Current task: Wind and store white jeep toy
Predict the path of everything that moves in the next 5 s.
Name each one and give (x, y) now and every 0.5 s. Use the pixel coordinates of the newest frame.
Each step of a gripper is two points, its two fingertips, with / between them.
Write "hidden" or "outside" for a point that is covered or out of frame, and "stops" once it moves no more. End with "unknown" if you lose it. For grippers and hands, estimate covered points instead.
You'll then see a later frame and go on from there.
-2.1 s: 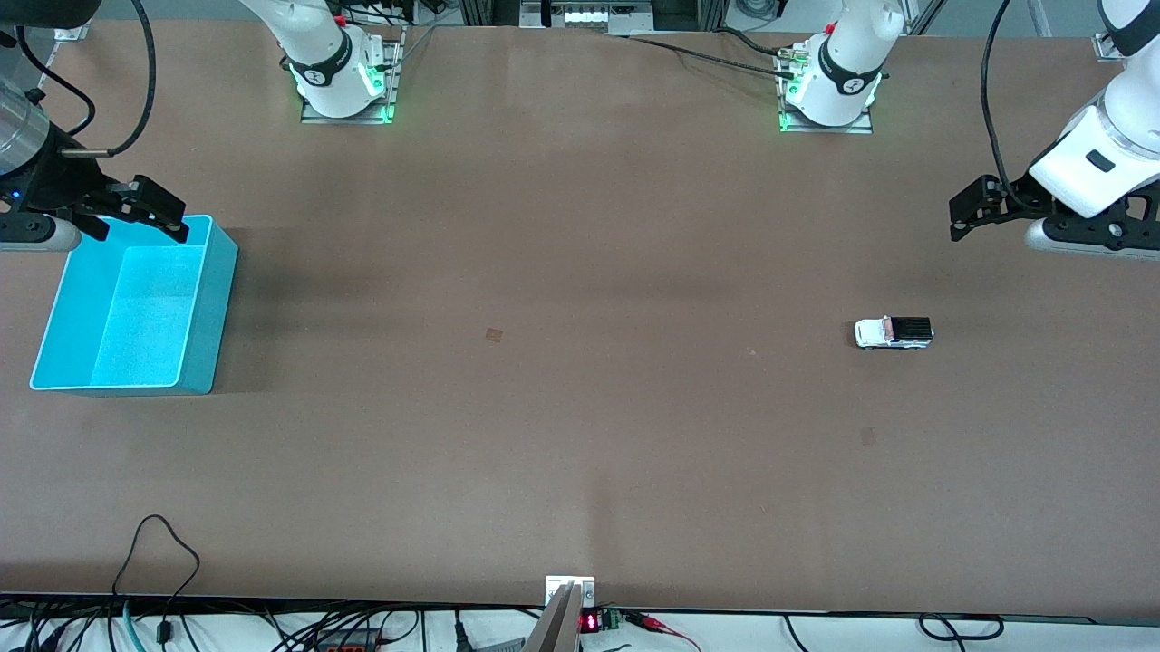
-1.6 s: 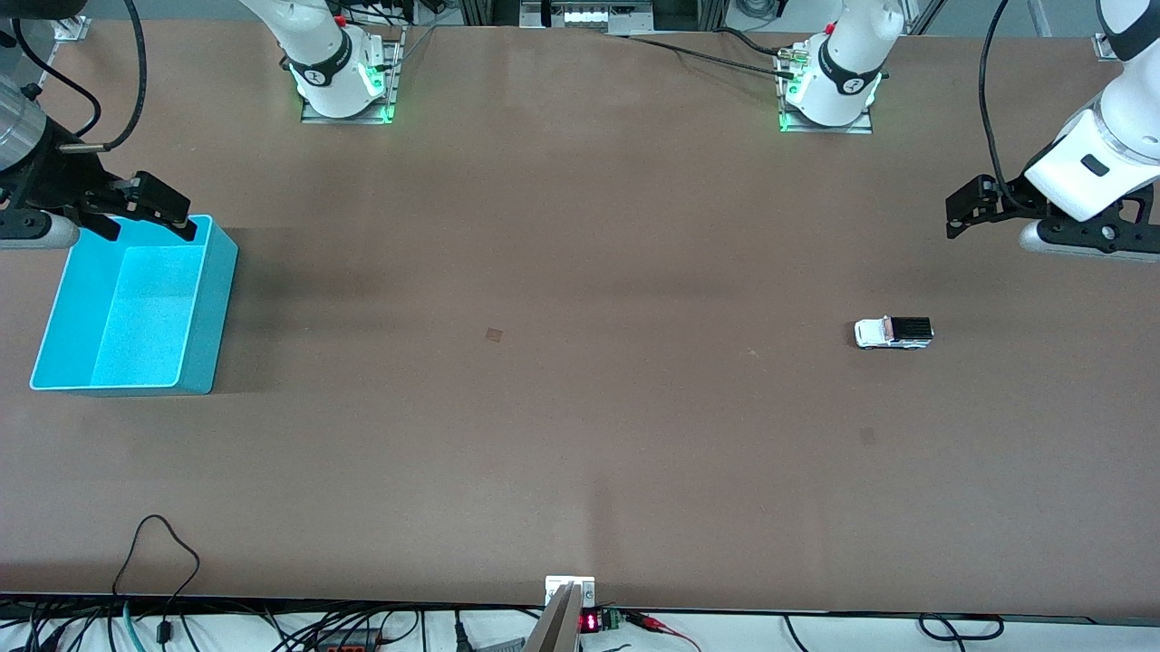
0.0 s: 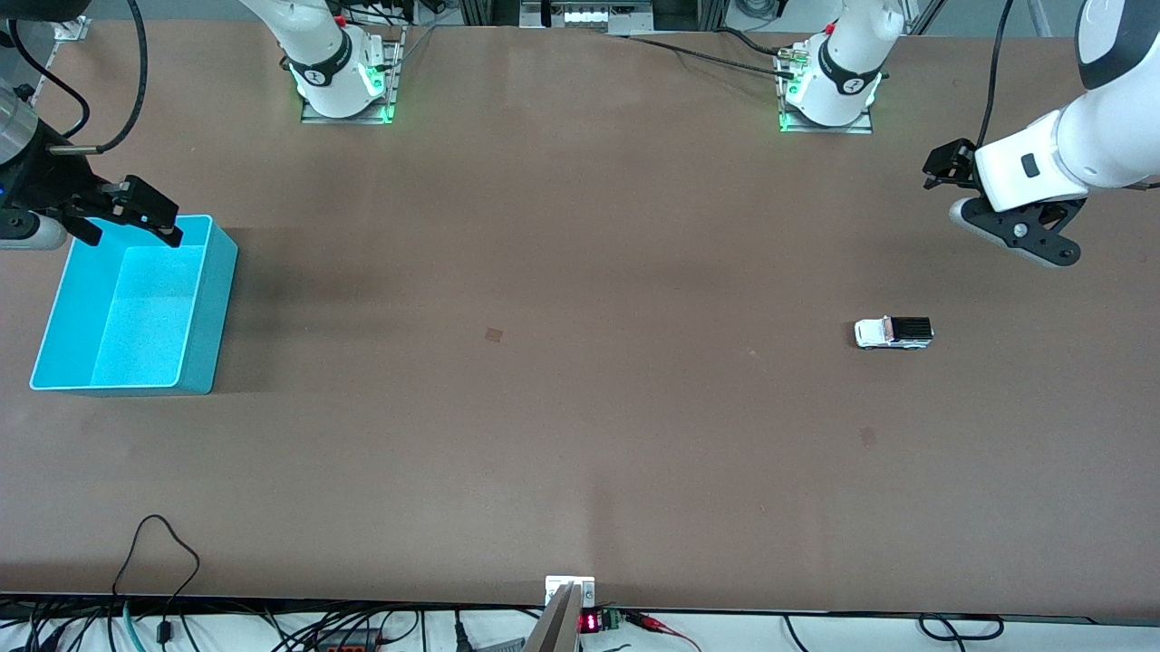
white toy jeep with black roof: (894, 333) (894, 333) (894, 333) (894, 333) (894, 333) (894, 334) (894, 335) (899, 335) (931, 335) (974, 334) (1003, 331)
robot's left gripper: (932, 183)/(993, 213) (941, 223)/(986, 269) (933, 270)/(962, 319) (921, 298)/(933, 347) (906, 309)/(916, 354) (901, 314)/(908, 356) (900, 324)/(903, 348) (899, 324)/(903, 348) (938, 324)/(942, 348) (981, 324)/(986, 347) (1012, 320)/(1017, 343)
robot's right gripper: (101, 239)/(175, 240) (101, 239)/(175, 240) (101, 239)/(175, 240) (100, 239)/(174, 240) (101, 240)/(175, 241) (112, 245)/(184, 245) (139, 251)/(210, 249) (136, 252)/(207, 250) stops

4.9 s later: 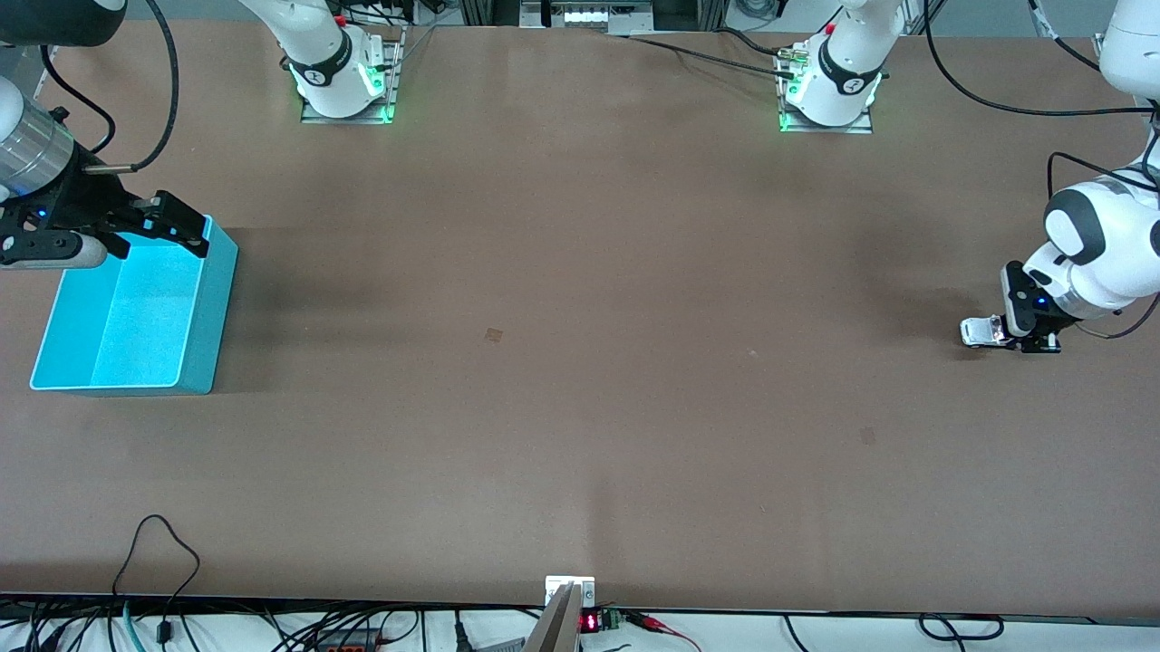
white toy jeep with black roof: (999, 331) (1019, 330) (1001, 329) (961, 326) (871, 331) (730, 336) (579, 342) (428, 348) (319, 352) (286, 353) (252, 355)
robot's left gripper: (1007, 321)/(1011, 344) (1026, 320)/(1031, 343) (1014, 306)/(1018, 338) (1032, 298)/(1033, 346) (1020, 297)/(1029, 349) (976, 280)/(997, 331) (924, 275)/(970, 316) (910, 287)/(977, 292) (987, 251)/(1058, 248) (995, 254)/(1067, 259) (1001, 250)/(1073, 255)

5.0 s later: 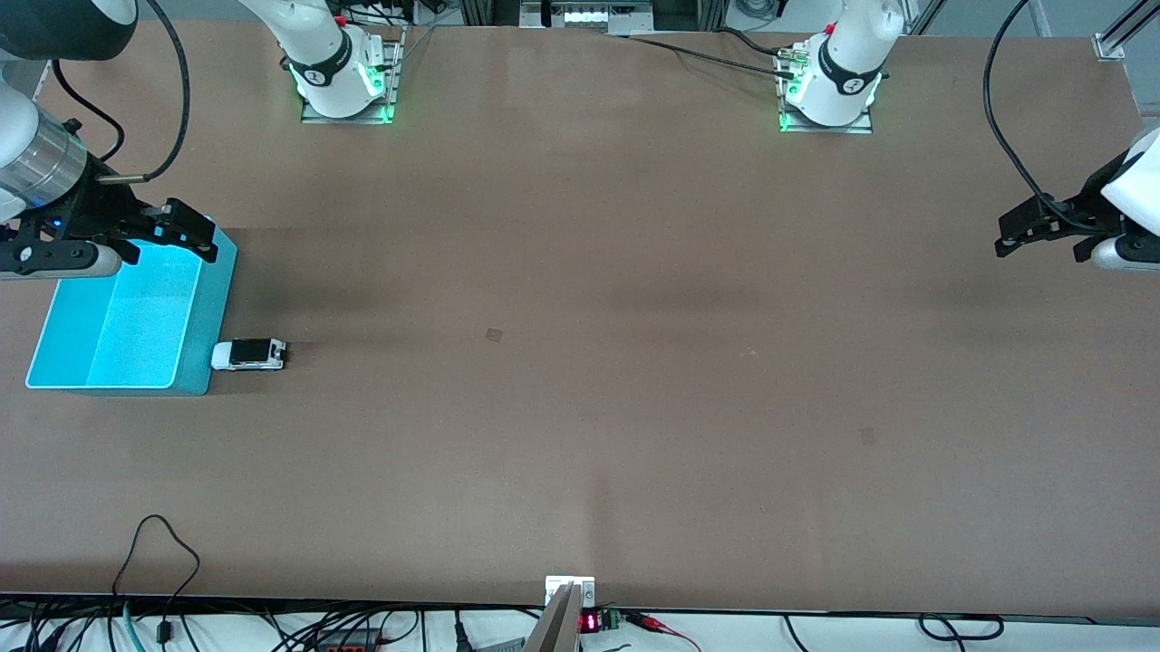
white toy jeep with black roof: (250, 355) (250, 355) (250, 355) (250, 355) (250, 355) (250, 355) (250, 355) (250, 355) (249, 358) (243, 366) (221, 347)
robot's left gripper: (1001, 250)/(1073, 255) (970, 244)/(1042, 250) stops
robot's right gripper: (139, 257)/(210, 256) (153, 267)/(222, 265) (195, 295)/(257, 293) (204, 322)/(255, 293) (233, 354)/(252, 305) (238, 368)/(245, 319) (245, 373)/(249, 325) (251, 374)/(254, 328) (250, 368)/(251, 343) (242, 381)/(247, 355) (214, 357)/(231, 334)

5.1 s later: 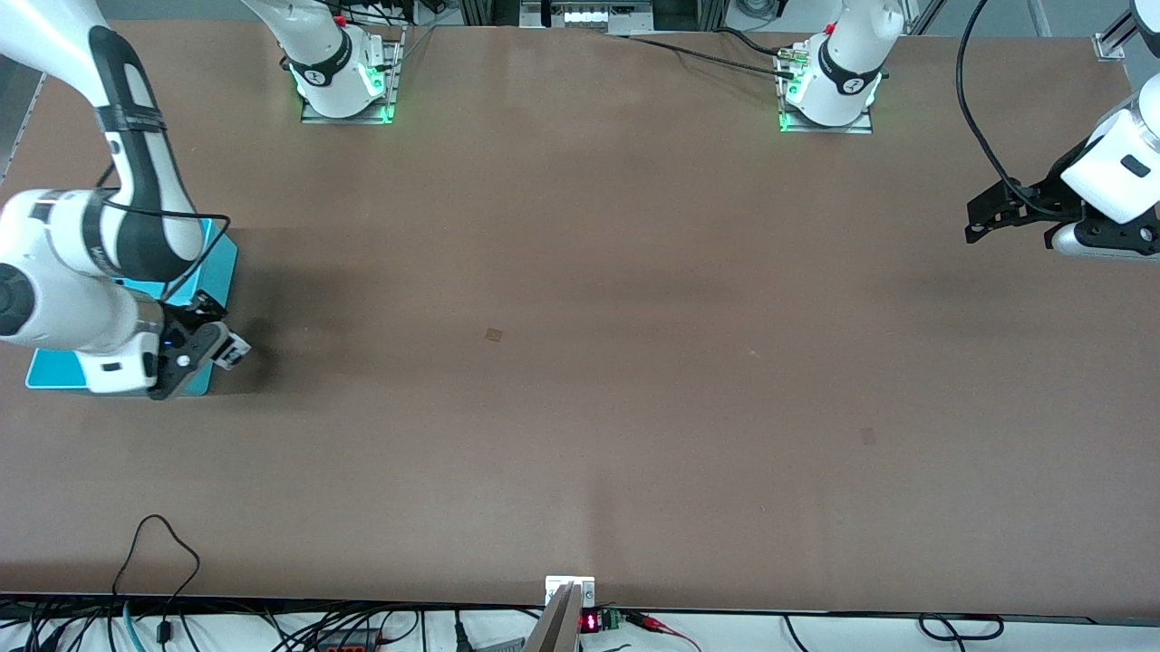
white toy jeep with black roof: (216, 340) (130, 290) (129, 292) (153, 290) (167, 284) stops
robot's right gripper: (201, 350)/(221, 327) (102, 295)/(130, 286) (108, 299)/(135, 301) (135, 297)/(159, 302) (152, 287)/(176, 289) (150, 284)/(175, 285) (128, 286)/(166, 284) (90, 289)/(140, 285) (68, 300)/(124, 305) (79, 289)/(141, 296) (43, 239)/(111, 244)

